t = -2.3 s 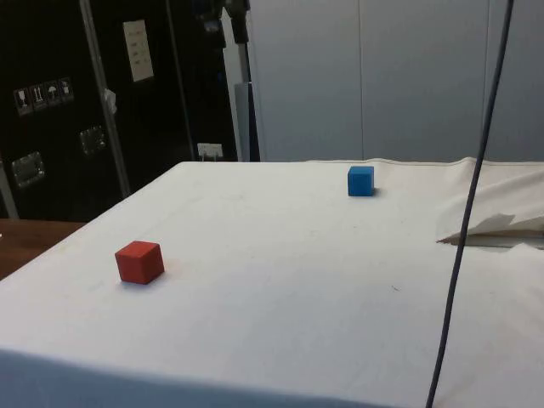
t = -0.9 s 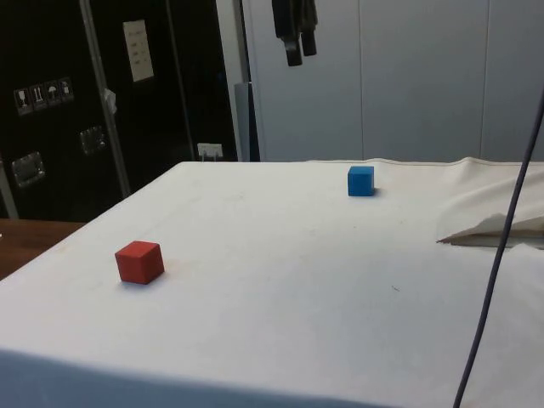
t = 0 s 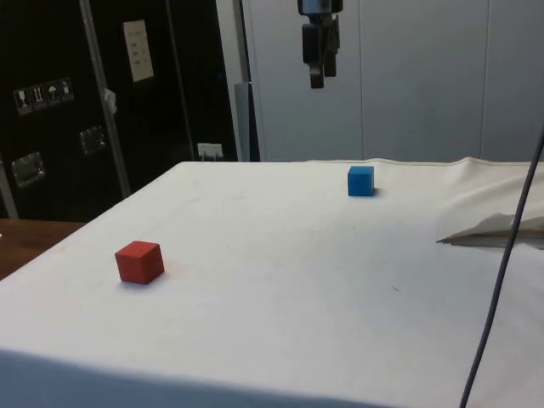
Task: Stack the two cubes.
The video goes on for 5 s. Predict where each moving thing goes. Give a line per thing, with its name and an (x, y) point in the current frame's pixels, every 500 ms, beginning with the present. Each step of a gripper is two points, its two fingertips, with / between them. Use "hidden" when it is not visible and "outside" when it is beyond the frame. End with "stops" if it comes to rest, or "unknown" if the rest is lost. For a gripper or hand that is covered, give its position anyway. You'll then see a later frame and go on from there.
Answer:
robot gripper: (317, 87)/(330, 76) (331, 99)/(341, 87) (344, 111)/(353, 99) (354, 124)/(362, 112) (359, 141)/(366, 126) (360, 152)/(367, 137) (360, 160)/(368, 143) (359, 169)/(367, 152) (359, 179)/(367, 160) (358, 182)/(366, 165) (356, 182)/(363, 168)

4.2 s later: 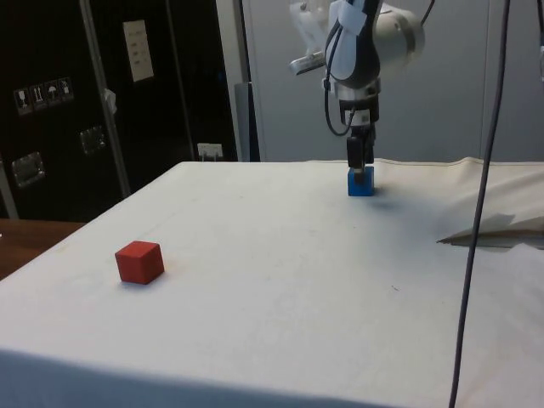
blue cube: (360, 181) (359, 179) (357, 177) (352, 173) (338, 160) (322, 150) (306, 142) (288, 133) (267, 126) (243, 120) (224, 120)
robot gripper: (360, 183)/(368, 163) (357, 182)/(365, 166) (355, 182)/(362, 169) (350, 178)/(357, 168) (335, 164)/(343, 155) (318, 155)/(327, 146) (301, 146)/(311, 137) (283, 138)/(294, 130) (261, 131)/(274, 123) (237, 125)/(250, 117) (217, 125)/(232, 117)

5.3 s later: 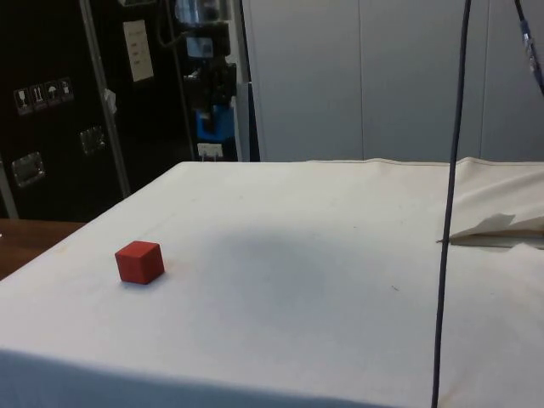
blue cube: (215, 122) (202, 124) (178, 130) (154, 143) (139, 159) (132, 179) (128, 200) (127, 217) (127, 221) (129, 227) (131, 231)
robot gripper: (207, 127)/(224, 118) (195, 129)/(211, 120) (169, 136)/(187, 126) (145, 150)/(164, 139) (129, 166)/(149, 153) (121, 187)/(142, 172) (117, 209)/(138, 191) (116, 228)/(138, 208) (116, 232)/(137, 212) (118, 238)/(140, 217) (120, 242)/(142, 220)

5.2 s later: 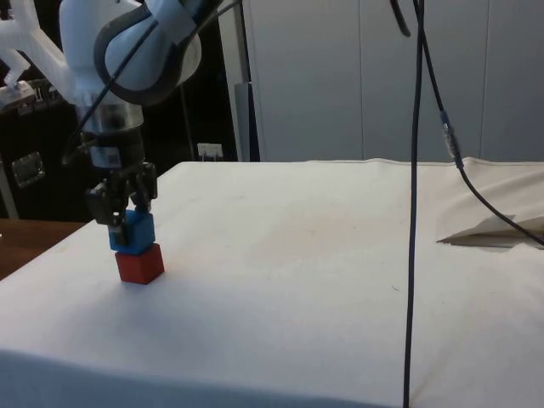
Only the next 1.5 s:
robot gripper: (121, 244)/(143, 222) (112, 241)/(150, 216) (106, 228)/(146, 205) (97, 205)/(140, 184)

